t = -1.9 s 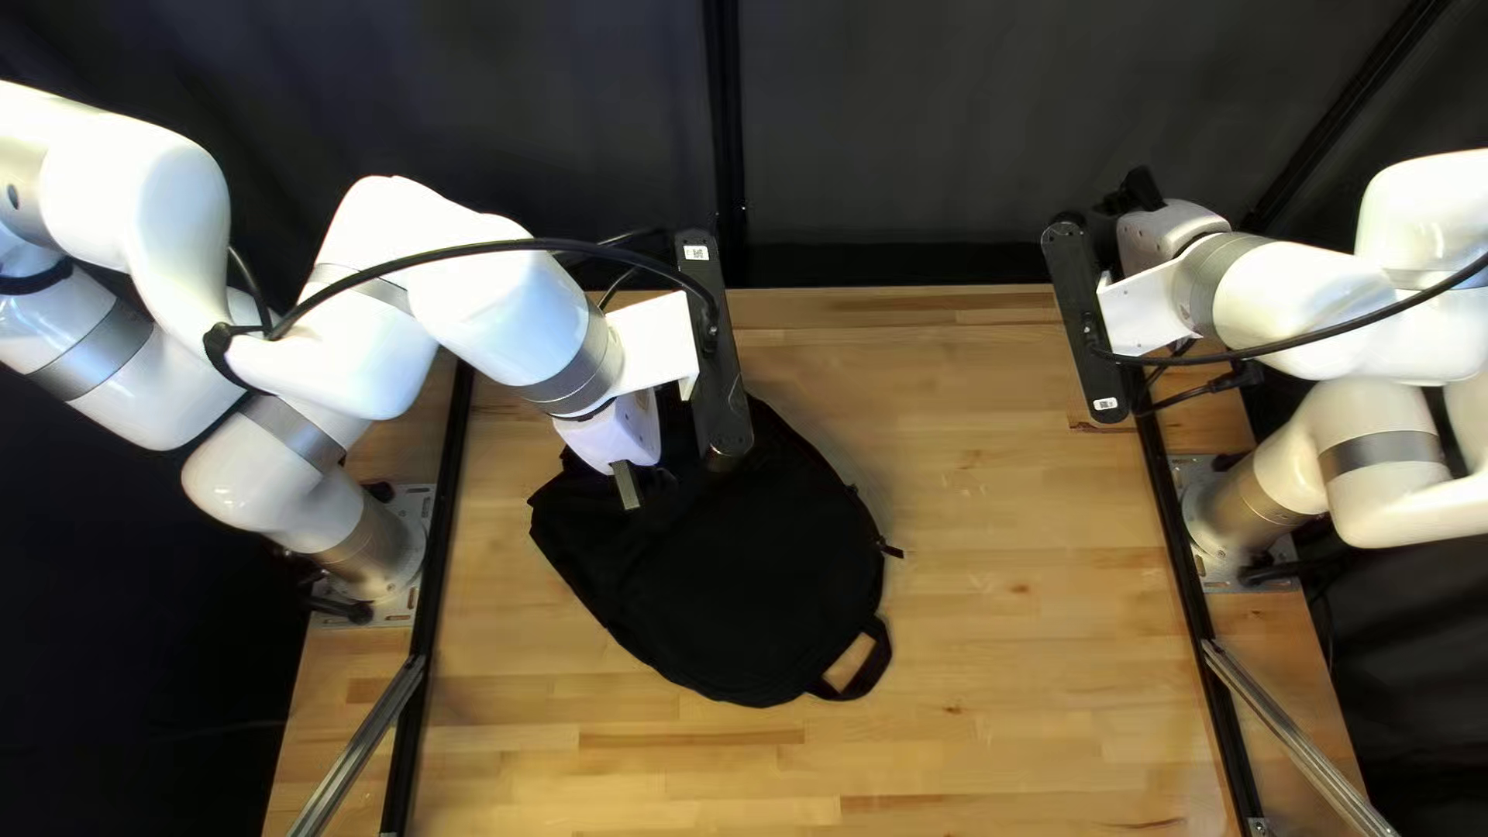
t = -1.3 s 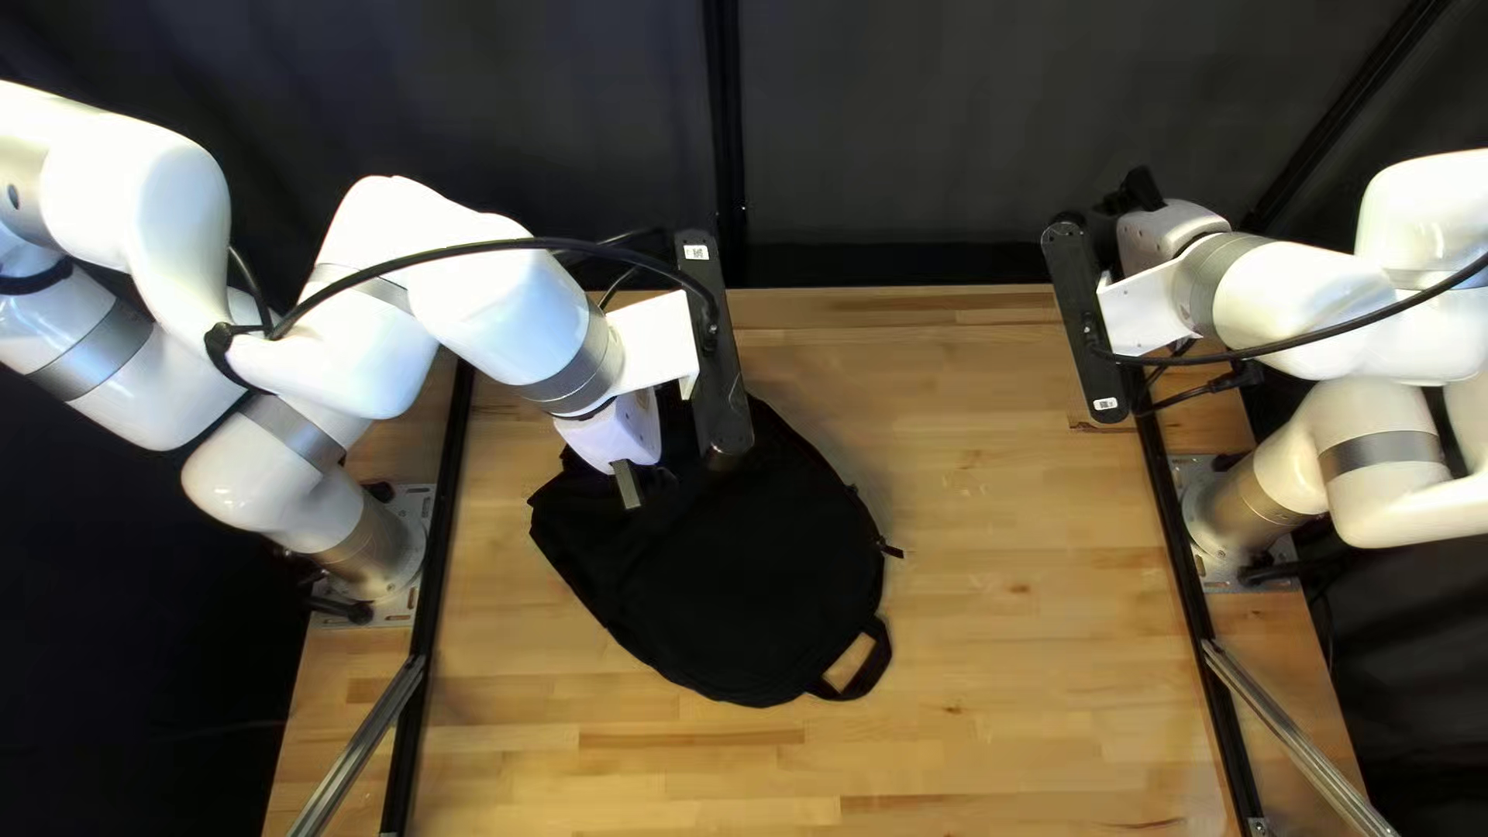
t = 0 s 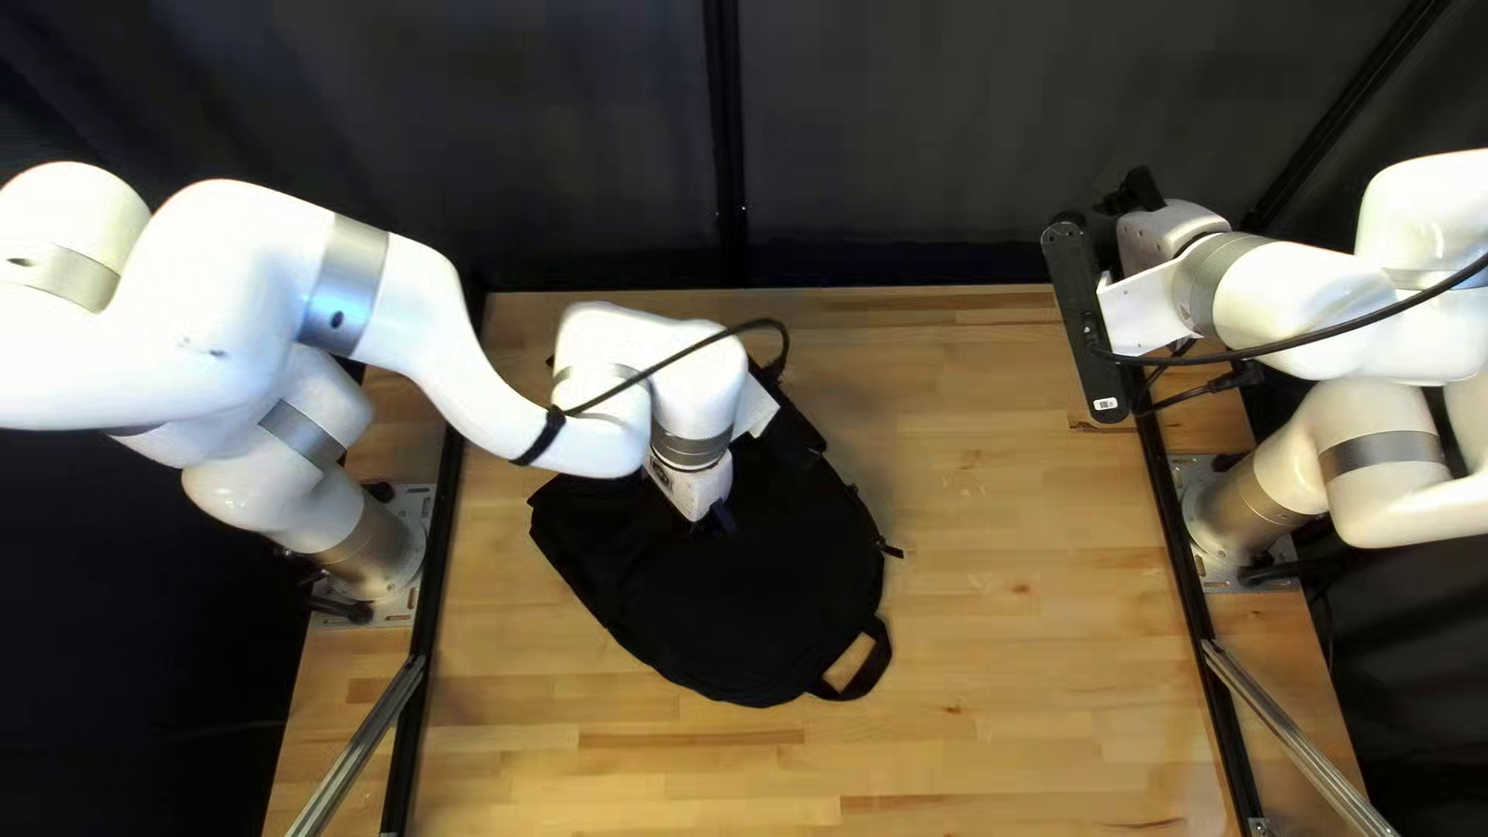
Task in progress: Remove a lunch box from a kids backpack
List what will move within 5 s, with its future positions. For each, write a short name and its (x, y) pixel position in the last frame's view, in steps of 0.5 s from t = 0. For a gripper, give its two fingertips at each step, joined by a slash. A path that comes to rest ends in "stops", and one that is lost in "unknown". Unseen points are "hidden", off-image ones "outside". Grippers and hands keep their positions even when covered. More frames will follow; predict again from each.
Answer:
black backpack: (716, 544) (716, 544) (718, 519) (729, 477) (739, 471) (747, 476) stops
robot's left gripper: (652, 467)/(700, 526) (677, 494)/(677, 494) (688, 462)/(688, 462) (700, 422)/(700, 422) (713, 427)/(713, 427) stops
robot's right gripper: (1129, 293)/(1105, 207) (1129, 293)/(1105, 207) (1129, 293)/(1105, 207) (1129, 293)/(1105, 207) (1129, 293)/(1105, 207) (1106, 319)/(1091, 233) (1039, 450)/(1028, 371) (961, 470)/(951, 397) (935, 454)/(928, 398) (917, 415)/(917, 415) (935, 440)/(935, 440)

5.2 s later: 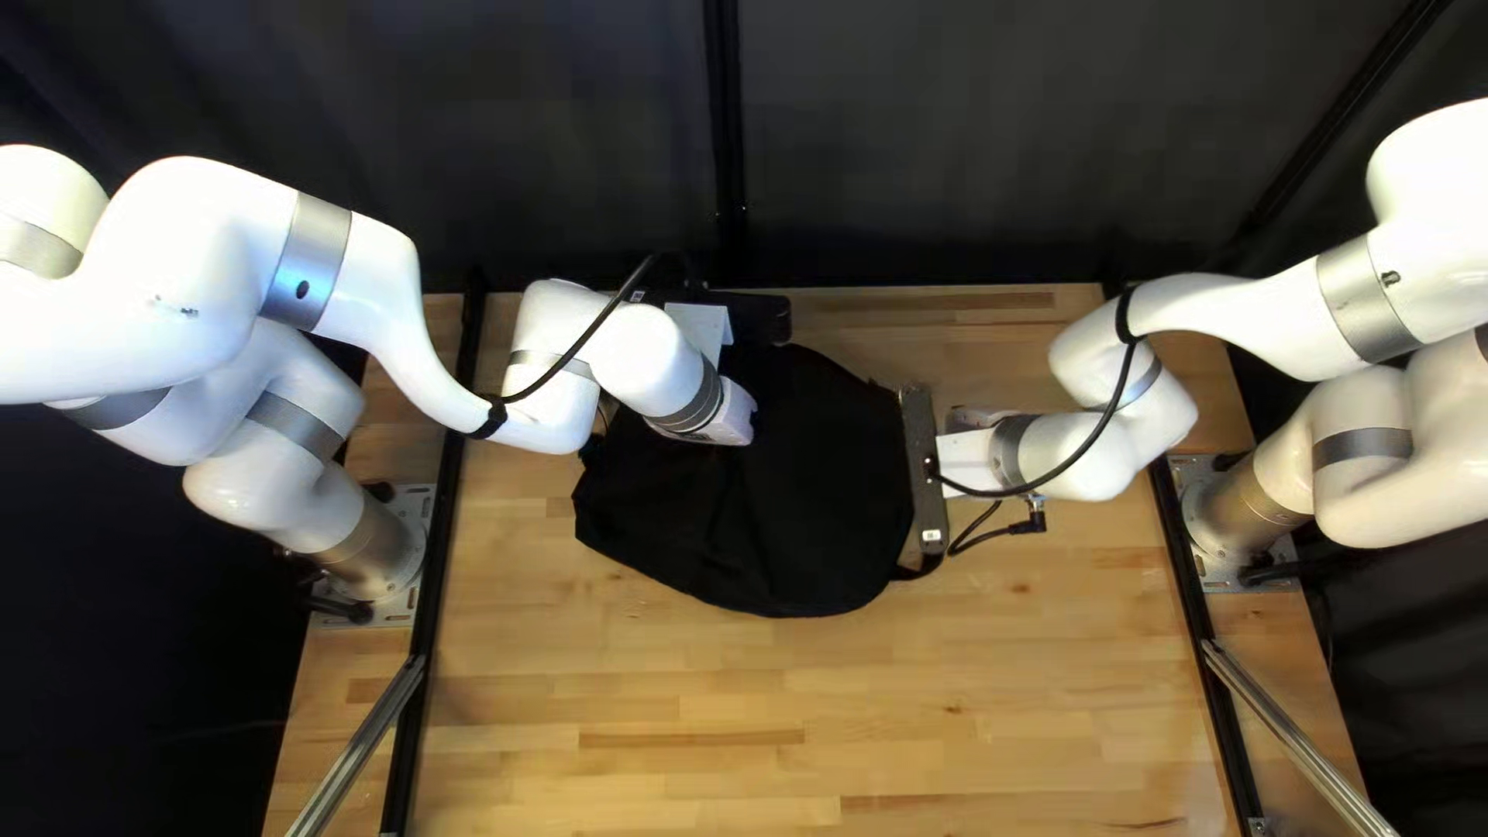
black backpack: (749, 481) (747, 485) (750, 488) (754, 485) (758, 483) (766, 481) (777, 478) (778, 468) (773, 471) (759, 476) (754, 479)
robot's left gripper: (721, 434)/(721, 434) (718, 434)/(718, 434) (687, 427)/(761, 435) (726, 381)/(801, 395) (741, 345)/(810, 358) (772, 362)/(772, 362) (771, 348)/(771, 348) stops
robot's right gripper: (932, 449)/(932, 449) (928, 481)/(928, 481) (945, 484)/(945, 484) (949, 424)/(949, 424) (956, 419)/(956, 419) (960, 413)/(960, 413) (950, 379)/(950, 379) (972, 403)/(972, 403) (971, 453)/(971, 453) (940, 507)/(940, 507) (907, 536)/(907, 536)

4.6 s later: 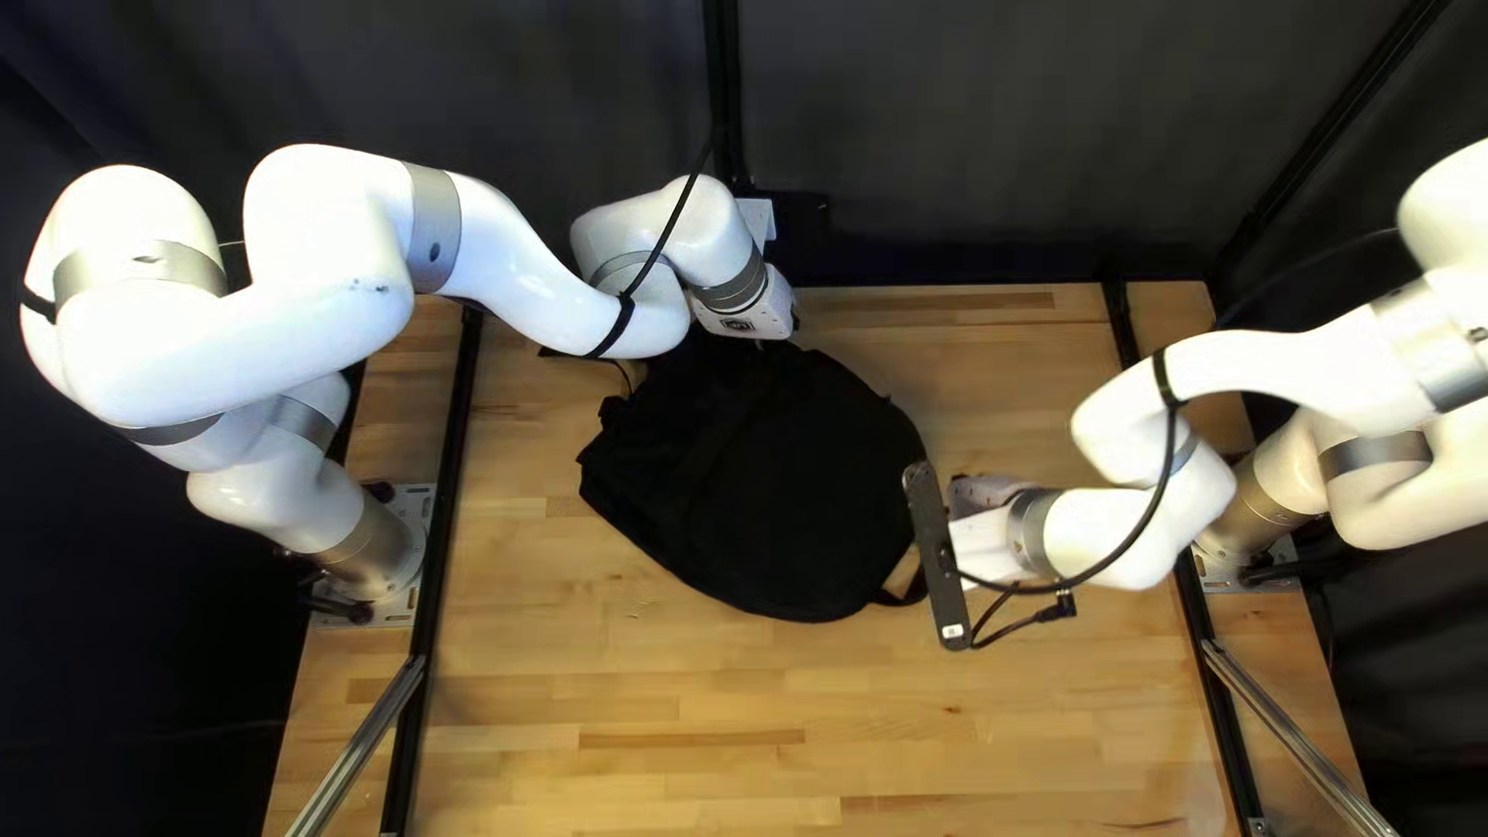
black backpack: (756, 477) (753, 479) (758, 478) (784, 462) (789, 459) (793, 455) (795, 453) (794, 452) (789, 449) (781, 449) (777, 451)
robot's left gripper: (762, 339)/(762, 339) (727, 335)/(793, 341) (732, 342)/(805, 353) (760, 353)/(811, 363) (778, 365)/(778, 365) (742, 347)/(812, 362) (741, 346)/(810, 363) (769, 365)/(769, 365) stops
robot's right gripper: (933, 517)/(933, 517) (905, 536)/(905, 536) (953, 495)/(953, 495) (972, 426)/(972, 426) (974, 416)/(974, 416) (983, 404)/(983, 404) (984, 401)/(984, 401) (982, 404)/(982, 404) (982, 408)/(982, 408) (973, 469)/(973, 469) (920, 519)/(920, 519)

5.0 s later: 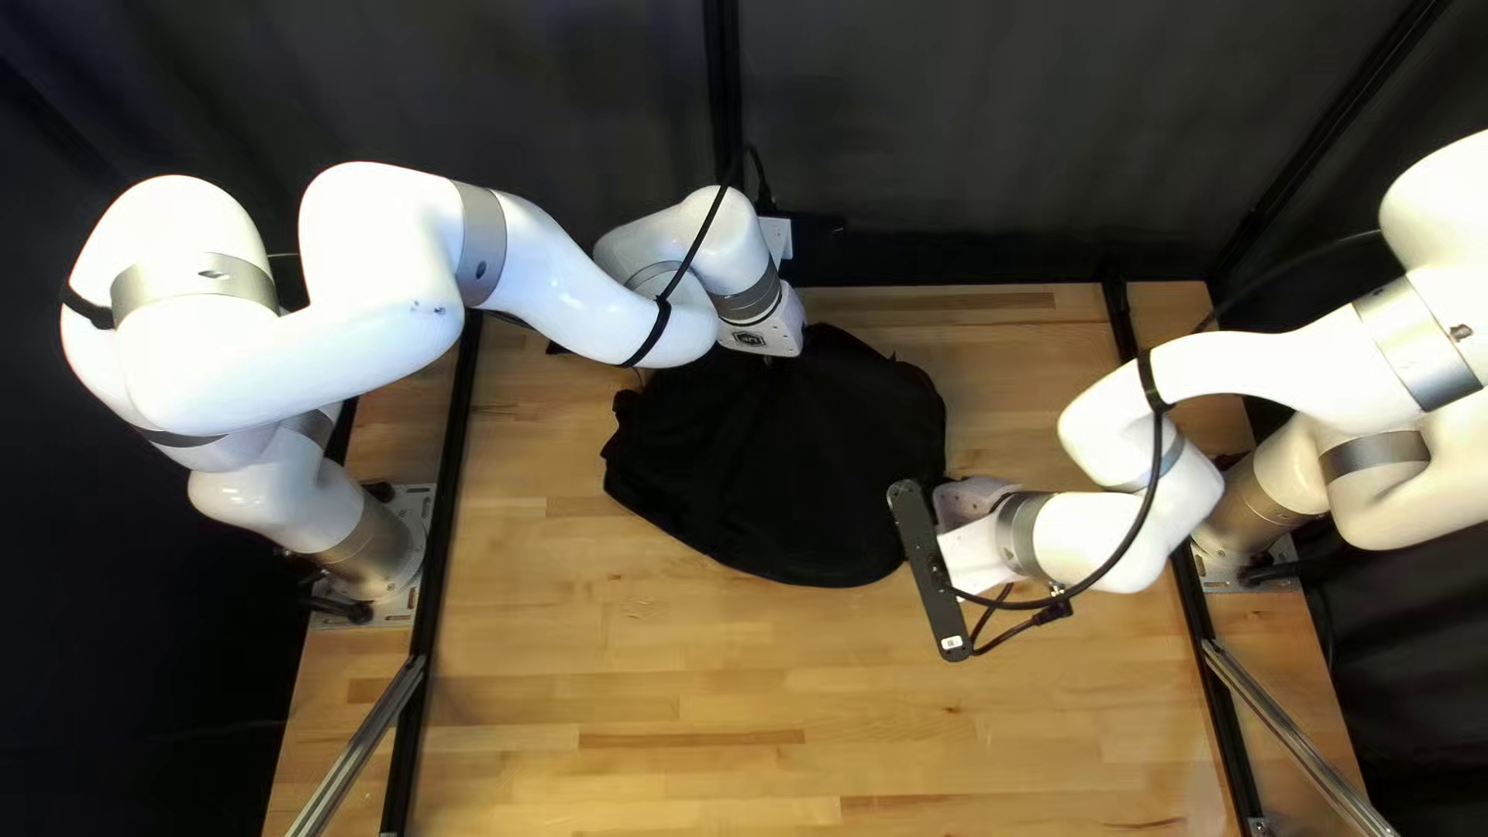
black backpack: (777, 451) (773, 452) (769, 453) (765, 453) (760, 453) (761, 455) (765, 458) (765, 458) (754, 458) (741, 458) (737, 458)
robot's right gripper: (921, 519)/(921, 519) (889, 546)/(889, 546) (875, 575)/(875, 575) (847, 591)/(847, 591) (825, 601)/(825, 601) (823, 610)/(823, 610) (823, 611)/(823, 611) (823, 611)/(823, 611) (791, 626)/(791, 626) (743, 645)/(743, 645) (724, 642)/(724, 642)

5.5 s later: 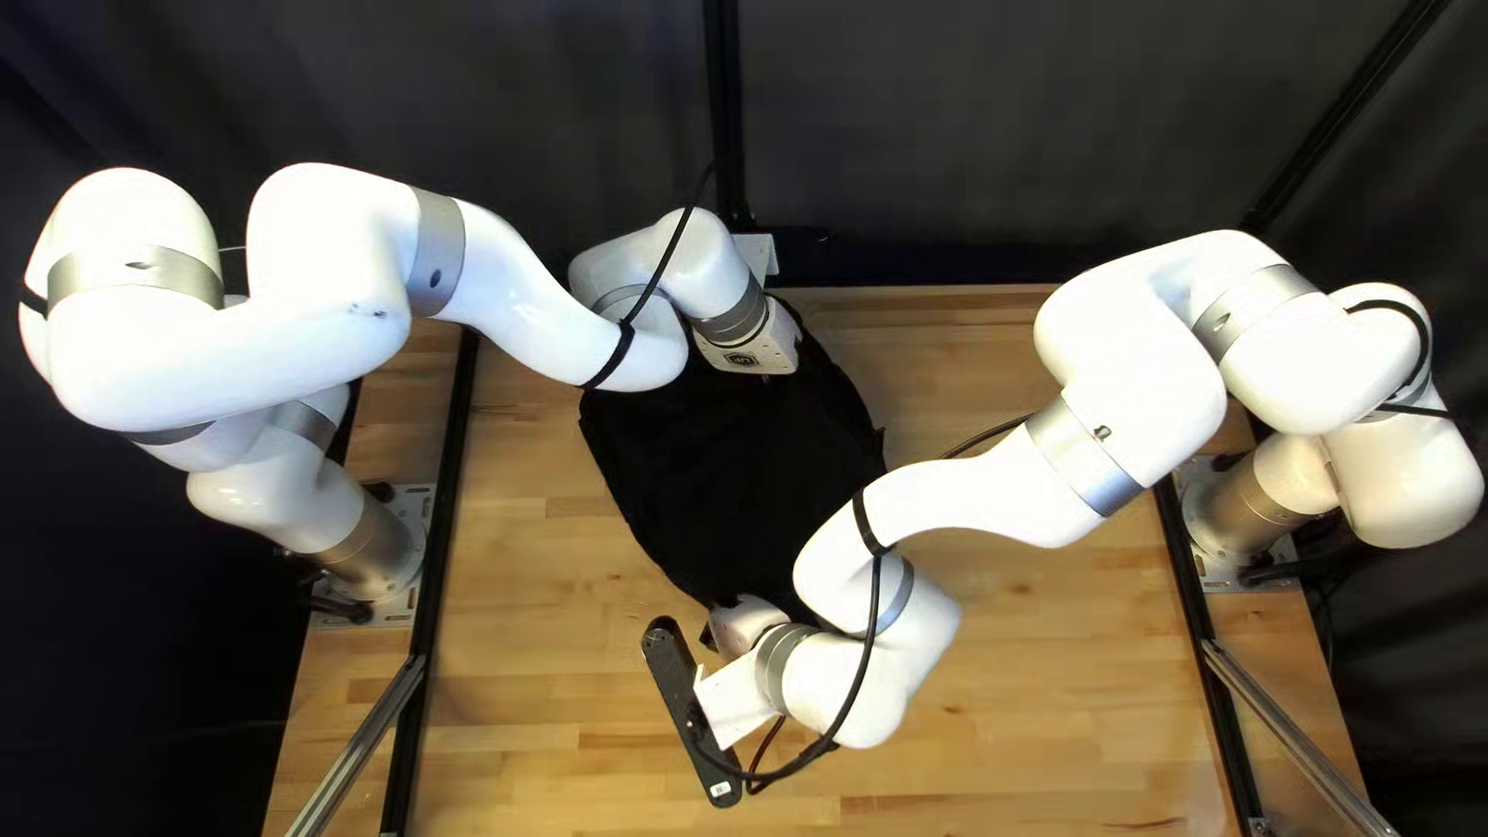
robot's left gripper: (772, 376)/(772, 376) (770, 377)/(770, 377) (768, 376)/(768, 376) (729, 363)/(799, 369) (723, 352)/(796, 363) (685, 392)/(764, 413) (622, 466)/(705, 492) (561, 484)/(649, 509) (544, 491)/(634, 515) (541, 525)/(625, 554) (601, 564)/(677, 600)
robot's right gripper: (713, 637)/(713, 637) (727, 680)/(686, 612) (794, 653)/(742, 589) (887, 604)/(839, 541) (919, 538)/(866, 481) (934, 507)/(877, 456) (909, 492)/(871, 462) (886, 474)/(886, 474) (868, 460)/(868, 460) (848, 421)/(848, 421) (816, 398)/(816, 398)

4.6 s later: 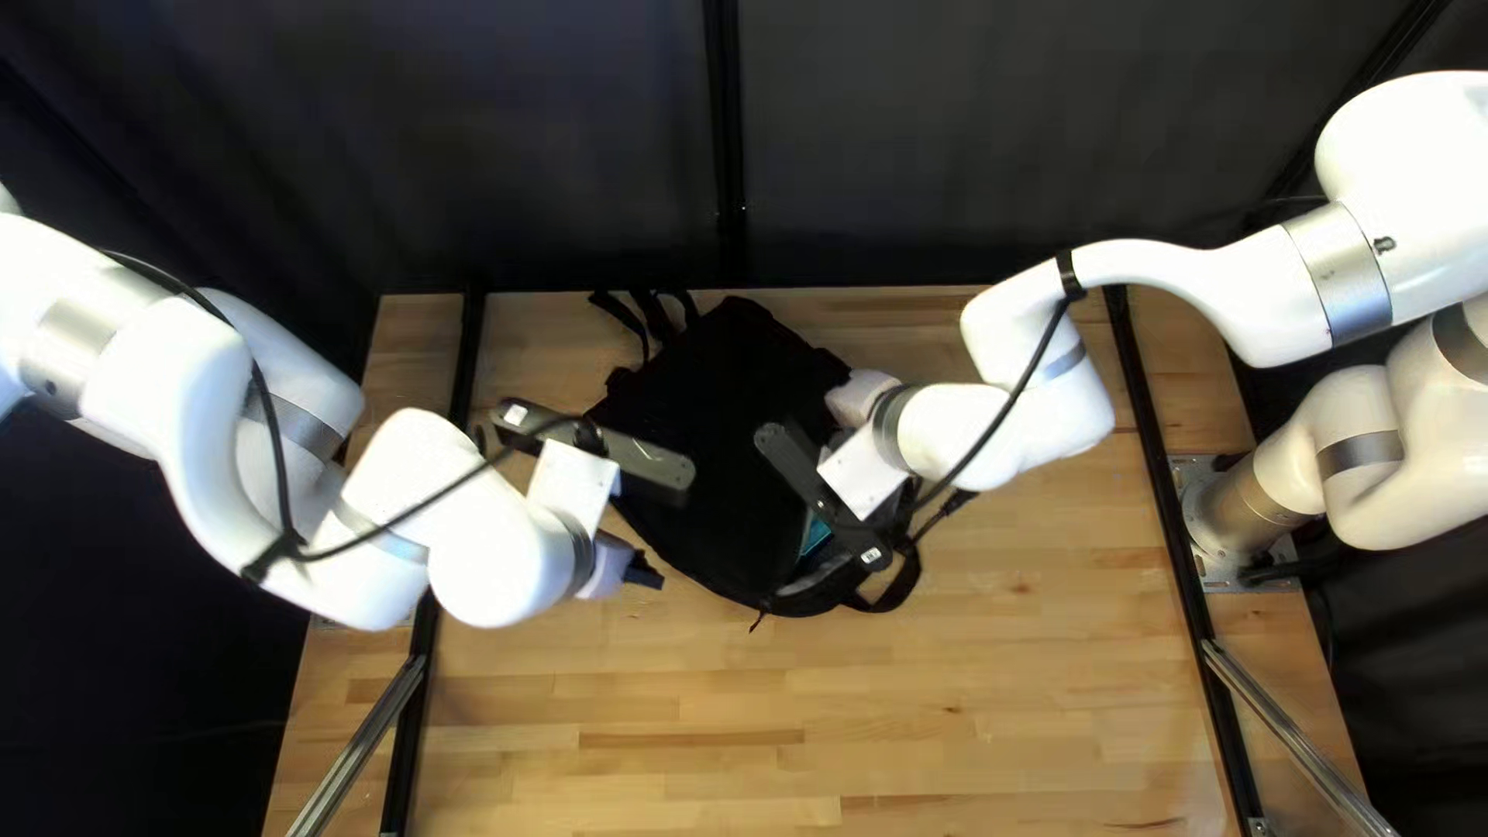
robot's left gripper: (548, 531)/(630, 562) (619, 573)/(693, 610) (674, 611)/(743, 652) (711, 606)/(777, 648) (744, 613)/(744, 613) (735, 612)/(735, 612) (702, 604)/(702, 604) (685, 593)/(685, 593) (668, 583)/(668, 583) (663, 579)/(663, 579) (650, 583)/(650, 583)
robot's right gripper: (840, 415)/(840, 415) (809, 395)/(809, 395) (801, 391)/(801, 391) (792, 392)/(792, 392) (788, 393)/(788, 393) (789, 396)/(789, 396) (791, 396)/(791, 396) stops

